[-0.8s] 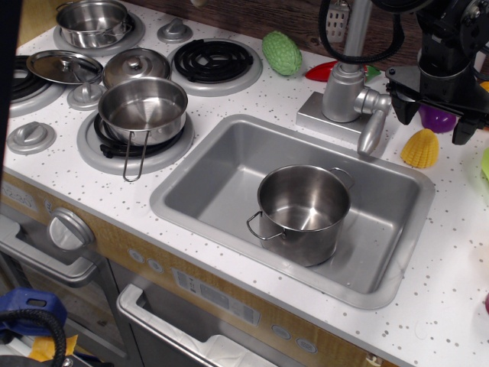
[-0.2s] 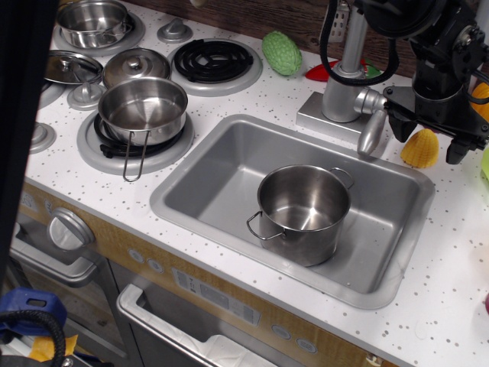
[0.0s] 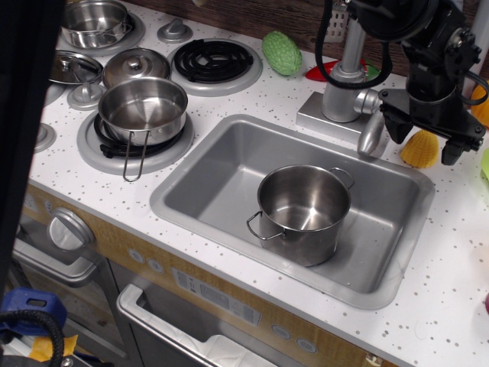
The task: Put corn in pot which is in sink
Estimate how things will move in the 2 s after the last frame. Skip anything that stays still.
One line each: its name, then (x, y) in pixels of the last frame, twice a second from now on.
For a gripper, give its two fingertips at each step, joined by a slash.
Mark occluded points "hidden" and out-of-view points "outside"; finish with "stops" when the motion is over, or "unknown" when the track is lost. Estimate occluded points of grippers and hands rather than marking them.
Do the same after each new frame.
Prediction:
yellow toy corn: (420, 149) (422, 149) (422, 149) (416, 144) (398, 139)
black robot gripper: (398, 142)/(448, 164) (403, 144)/(442, 162) (406, 144)/(439, 159) (399, 139)/(432, 155) (381, 134)/(415, 151)

